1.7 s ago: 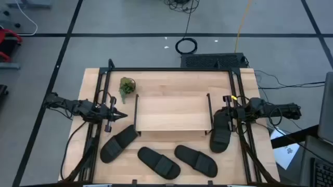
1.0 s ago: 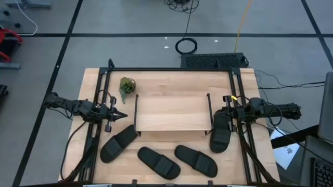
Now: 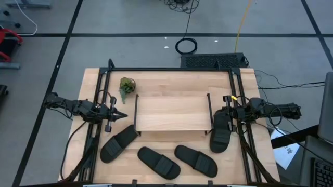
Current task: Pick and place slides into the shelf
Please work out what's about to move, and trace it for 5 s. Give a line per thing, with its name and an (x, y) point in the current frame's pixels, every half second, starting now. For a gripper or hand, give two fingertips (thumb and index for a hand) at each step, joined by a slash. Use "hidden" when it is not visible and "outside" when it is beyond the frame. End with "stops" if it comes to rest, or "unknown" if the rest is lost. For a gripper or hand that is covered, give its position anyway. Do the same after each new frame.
robot's left gripper: (128, 116)/(128, 116) (128, 116)/(128, 116) (128, 116)/(128, 116) (128, 116)/(128, 116) (128, 116)/(128, 116) (127, 115)/(127, 115) (126, 112)/(126, 112) (127, 109)/(127, 109) (127, 109)/(127, 109) (127, 109)/(127, 109) (123, 117)/(123, 117)
robot's right gripper: (214, 116)/(214, 116) (214, 116)/(214, 116) (214, 116)/(214, 116) (214, 116)/(214, 116) (214, 116)/(214, 116) (214, 116)/(214, 116) (217, 106)/(217, 106) (221, 94)/(223, 88) (218, 99)/(219, 92) (217, 107)/(217, 104) (213, 111)/(213, 111)

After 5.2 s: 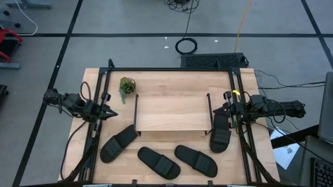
black slide sandal: (119, 144) (119, 144) (119, 144) (119, 144) (119, 144) (119, 144) (118, 144) (118, 146) (119, 148) (123, 142) (127, 133)
robot's left gripper: (119, 115)/(119, 115) (121, 109)/(121, 109) (117, 113)/(117, 119) (117, 127)/(118, 137) (118, 134)/(116, 145) (119, 140)/(114, 150) (116, 145)/(111, 155) (115, 149)/(113, 152) (115, 159)/(115, 159) (117, 158)/(117, 158) (125, 156)/(125, 156)
robot's right gripper: (213, 112)/(213, 111) (213, 114)/(213, 114) (213, 114)/(213, 114) (214, 118)/(214, 118) (214, 119)/(214, 119) (212, 120)/(212, 120) stops

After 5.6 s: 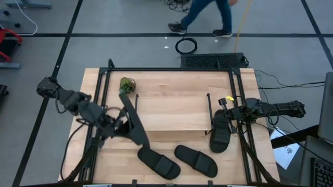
black slide sandal: (133, 123) (144, 101) (149, 97) (152, 103) (155, 107) (153, 110) (155, 111) stops
robot's left gripper: (134, 135)/(134, 135) (140, 111)/(140, 111) (146, 110)/(146, 110) (154, 113)/(154, 113) (154, 115)/(154, 115) (150, 116)/(150, 116) (155, 117)/(155, 117) (155, 119)/(155, 119) (155, 117)/(155, 118) (156, 115)/(154, 120) (155, 111)/(152, 119)

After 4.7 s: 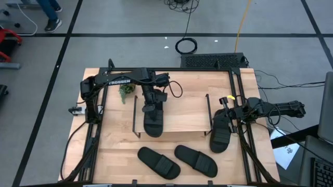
robot's left gripper: (156, 115)/(154, 121) (156, 108)/(153, 116) (151, 90)/(147, 102) (143, 106)/(143, 106) (155, 111)/(155, 111) (136, 103)/(136, 103) (134, 103)/(134, 103) (130, 117)/(130, 117) (130, 119)/(130, 119) stops
robot's right gripper: (212, 119)/(212, 119) (213, 119)/(213, 119) (213, 119)/(213, 119) (212, 119)/(212, 119) (212, 119)/(212, 119) (212, 119)/(212, 119) (212, 119)/(212, 119) (215, 125)/(215, 124) (215, 121)/(215, 121) (226, 98)/(226, 98) (227, 111)/(227, 107)

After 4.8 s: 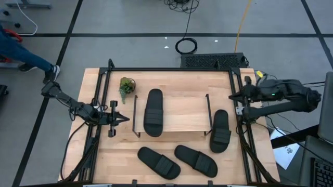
black slide sandal: (220, 131) (220, 131) (220, 131) (220, 131) (220, 131) (220, 131) (220, 130) (222, 125) (225, 120) (218, 114) (206, 108)
robot's right gripper: (228, 99)/(228, 98) (225, 119)/(224, 110) (223, 128)/(222, 120) (223, 130)/(223, 124) (221, 131)/(222, 126) (220, 137)/(221, 132) (222, 139)/(222, 135) (222, 136)/(222, 136) (229, 128)/(229, 128) (236, 121)/(236, 121) (215, 109)/(215, 109)

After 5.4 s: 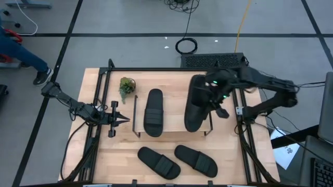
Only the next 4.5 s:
black slide sandal: (197, 103) (193, 106) (189, 109) (185, 112) (184, 113) (184, 114) (184, 113) (184, 112) stops
human hand: outside outside outside outside outside outside outside outside (24, 9)/(23, 15) (34, 7)/(32, 13)
robot's right gripper: (202, 114)/(202, 114) (193, 114)/(193, 114) (190, 117)/(190, 117) (187, 118)/(187, 118) (186, 119)/(186, 118) (185, 118)/(184, 115) (185, 114)/(184, 106) (188, 107)/(187, 99) (201, 95)/(201, 94) (214, 96)/(214, 96)

